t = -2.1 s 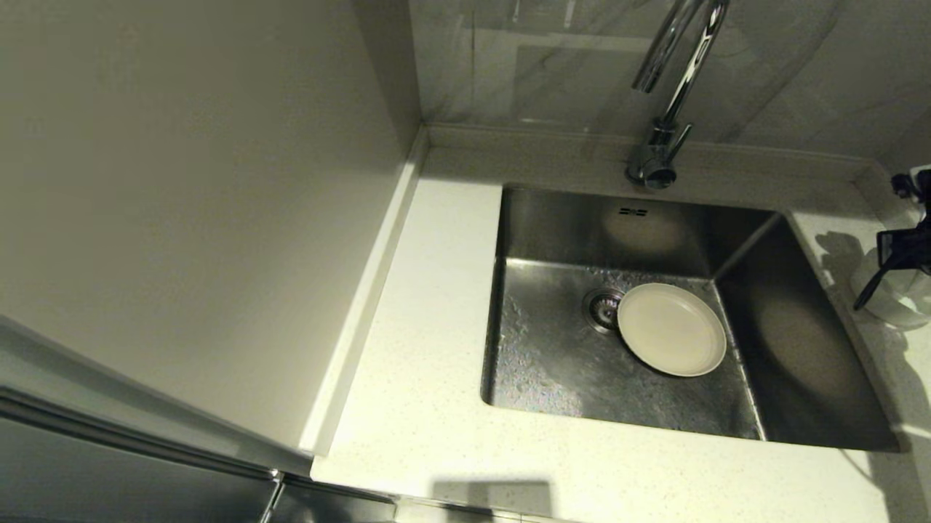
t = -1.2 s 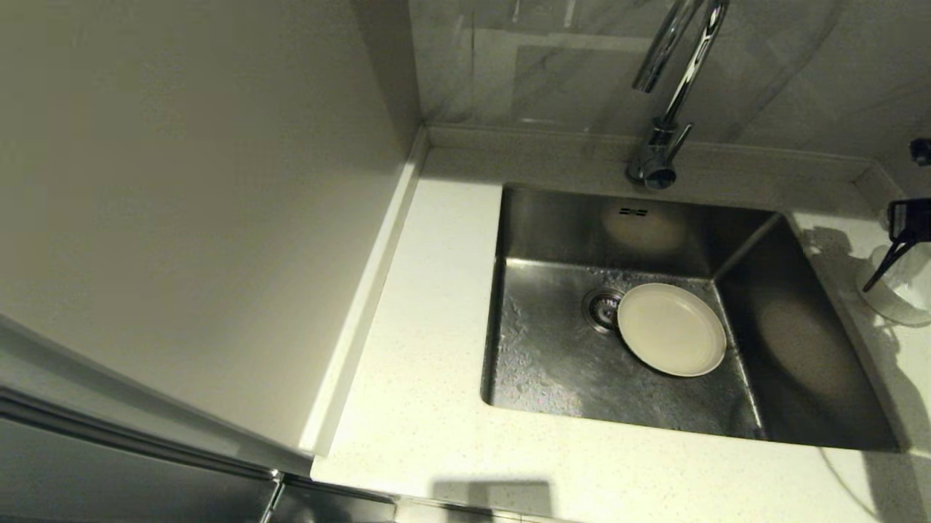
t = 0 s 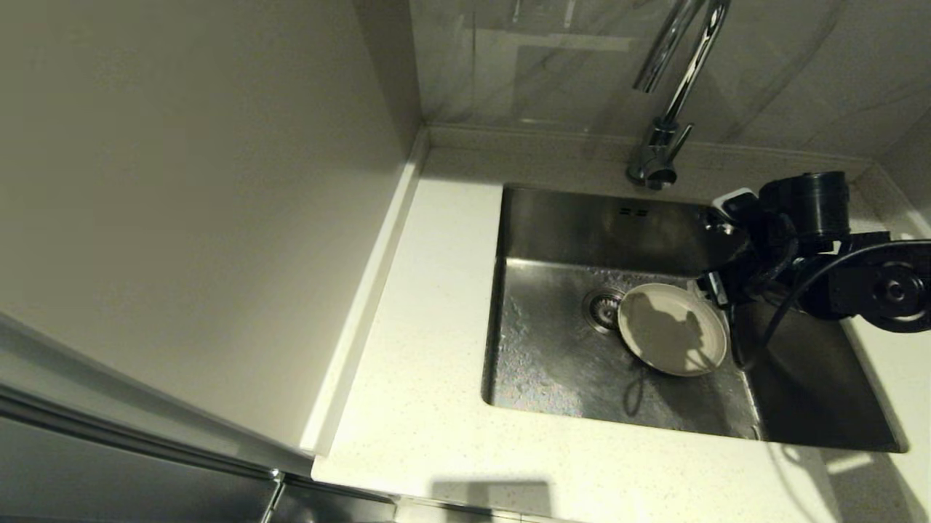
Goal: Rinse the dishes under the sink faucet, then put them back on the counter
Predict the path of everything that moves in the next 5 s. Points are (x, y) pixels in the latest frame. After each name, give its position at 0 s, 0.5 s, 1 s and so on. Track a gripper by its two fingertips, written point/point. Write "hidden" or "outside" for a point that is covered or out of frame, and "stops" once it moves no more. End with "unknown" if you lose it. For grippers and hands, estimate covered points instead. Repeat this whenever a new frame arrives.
cream round plate: (671, 330) (671, 330) (671, 330) (671, 330) (671, 330) (671, 330) (671, 330) (674, 328) (681, 326) (689, 328) (690, 327)
robot's right gripper: (694, 280)/(761, 259) (635, 298)/(696, 283) (619, 325)/(674, 308) (611, 331)/(661, 310) (611, 329)/(660, 309) (611, 326)/(659, 306) (610, 328)/(657, 308) (622, 325)/(649, 313) (645, 303)/(647, 303) (664, 291)/(665, 291) (656, 298)/(683, 288)

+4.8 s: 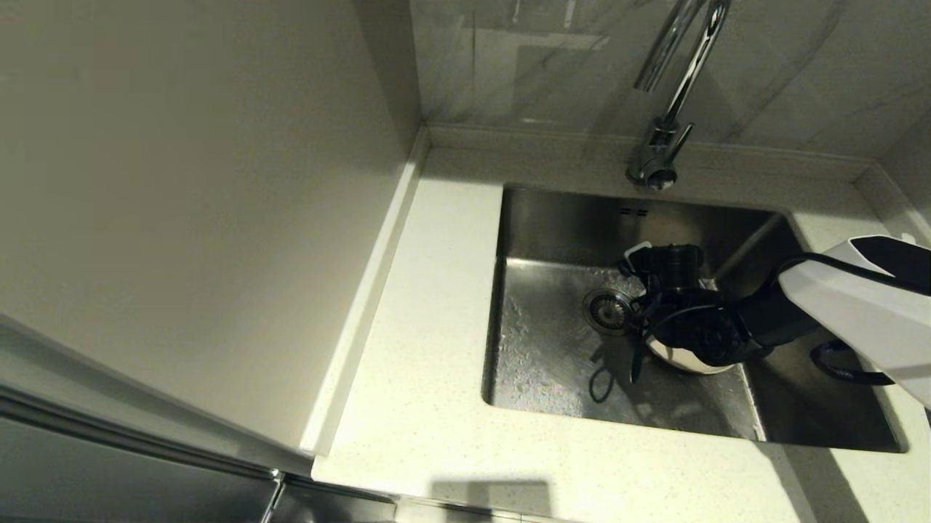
cream round plate: (691, 327) (690, 328) (692, 331) (694, 334) (696, 336) (703, 331) (729, 298) (739, 296) (733, 289) (760, 257) (840, 264)
robot's right gripper: (659, 293)/(672, 288) (650, 312)/(689, 298) (639, 321)/(686, 308) (634, 320)/(682, 307) (639, 323)/(688, 309) (648, 328)/(677, 320) (669, 315)/(670, 315) (677, 298)/(678, 298) (661, 273)/(662, 273) (680, 237)/(682, 237) (757, 247)/(760, 247)

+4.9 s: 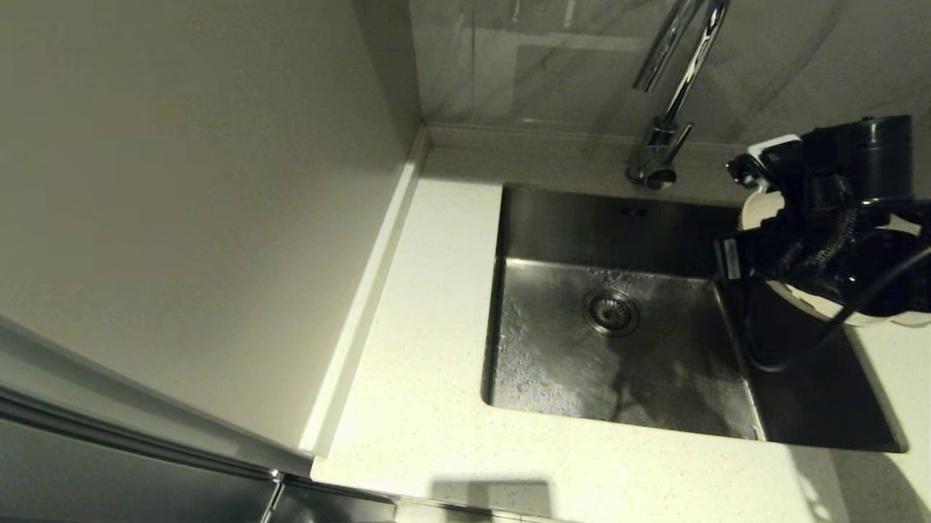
cream round plate: (825, 251) (930, 347) (930, 424) (930, 454) stops
robot's right gripper: (741, 238)/(743, 237) (879, 323)/(882, 322) (906, 395)/(909, 395) (892, 434)/(895, 434) (864, 412)/(925, 417) (873, 299)/outside (921, 183)/outside outside outside outside outside

